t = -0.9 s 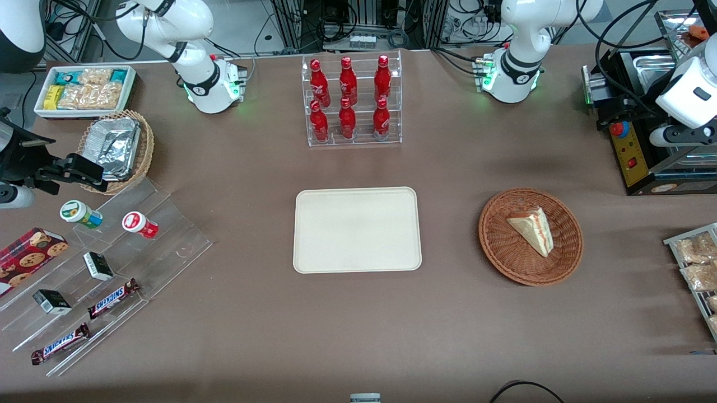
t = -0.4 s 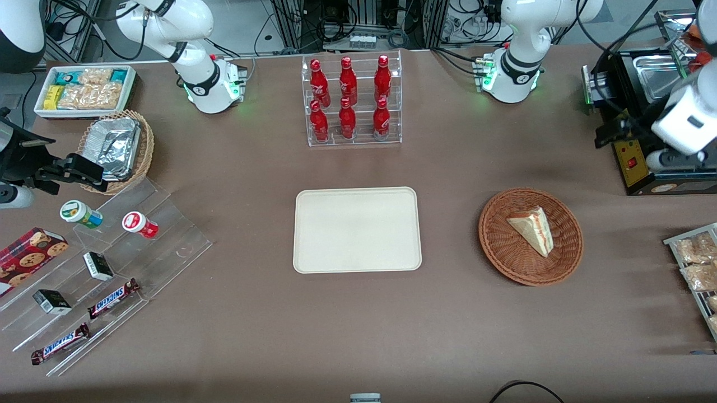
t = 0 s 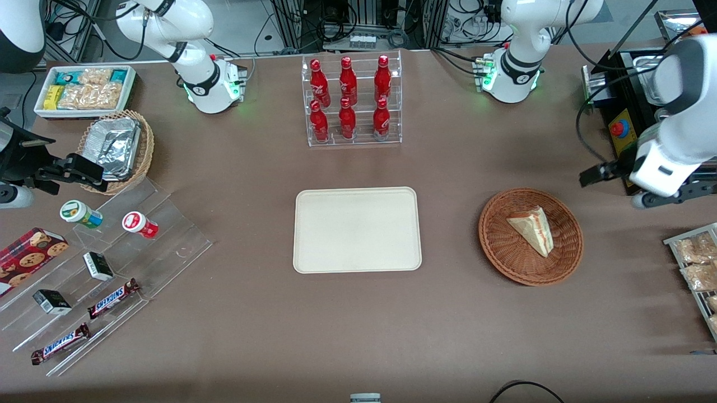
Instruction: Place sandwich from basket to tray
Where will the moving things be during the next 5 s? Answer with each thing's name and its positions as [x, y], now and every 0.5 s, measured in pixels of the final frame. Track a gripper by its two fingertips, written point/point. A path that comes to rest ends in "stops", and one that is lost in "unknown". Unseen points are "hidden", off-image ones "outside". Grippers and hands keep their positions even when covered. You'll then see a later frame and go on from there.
triangular sandwich: [533, 229] [533, 229] [533, 229] [533, 229] [537, 228] [500, 204] [412, 204] [383, 216] [356, 227] stops
gripper: [584, 182]/[621, 173] [561, 211]/[584, 192] [528, 224]/[548, 205] [527, 223]/[543, 209] [538, 218]/[543, 213] [498, 186]/[503, 184] [407, 182]/[412, 181] [359, 203]/[363, 202] [354, 213]/[360, 213] [354, 214]/[383, 207] [441, 197]/[479, 185]

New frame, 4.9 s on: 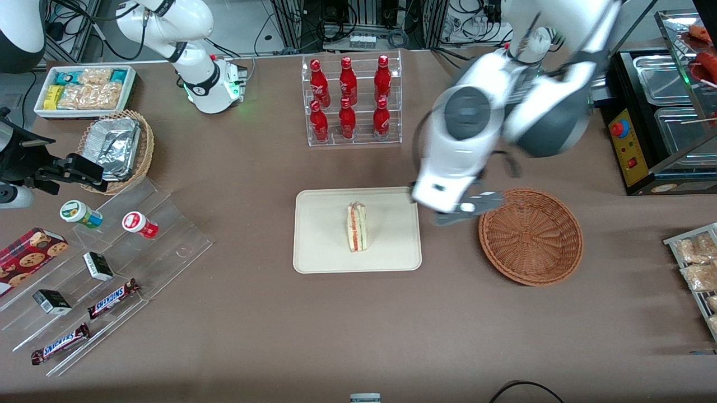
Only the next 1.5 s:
gripper: [428, 200]/[465, 187] [526, 182]/[569, 175] [580, 162]/[624, 159] unknown

